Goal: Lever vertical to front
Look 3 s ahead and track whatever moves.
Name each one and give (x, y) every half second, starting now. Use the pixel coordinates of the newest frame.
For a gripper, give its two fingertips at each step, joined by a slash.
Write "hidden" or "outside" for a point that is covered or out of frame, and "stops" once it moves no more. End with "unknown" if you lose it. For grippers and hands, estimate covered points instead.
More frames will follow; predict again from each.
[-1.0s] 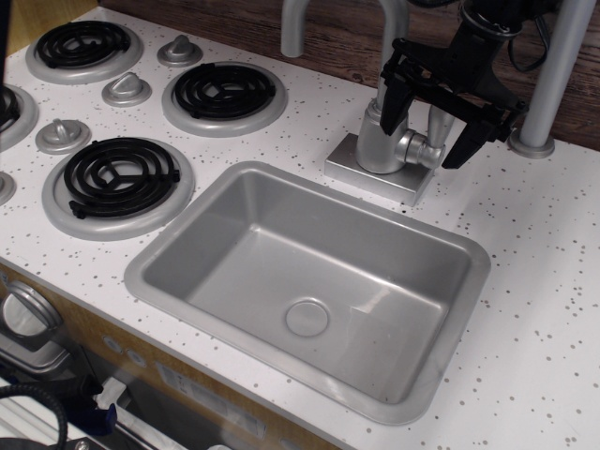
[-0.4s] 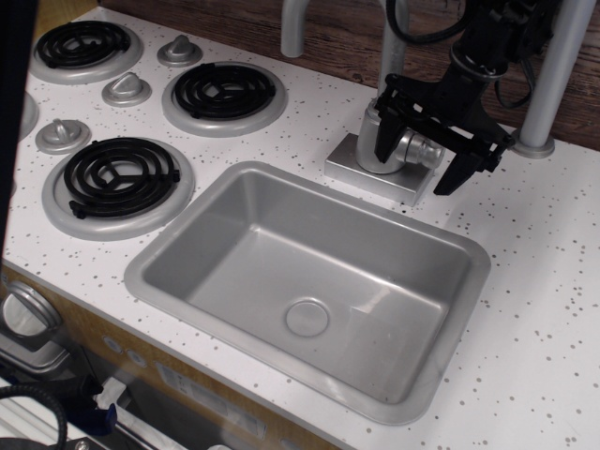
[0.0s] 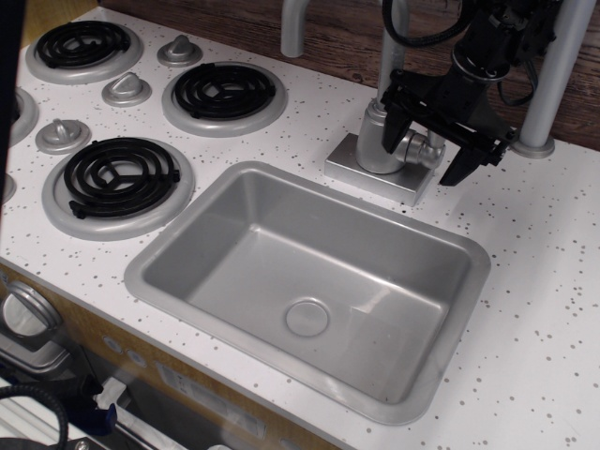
silver faucet lever: (437, 129) (437, 129) (437, 129) (433, 136) (426, 157) (419, 172) (418, 173)
black robot gripper: (388, 153)/(445, 185) (402, 116)/(454, 147) (419, 114)/(452, 131) (414, 129)/(447, 145) (398, 171)/(432, 185) (390, 192)/(429, 206) (380, 186)/(442, 213)

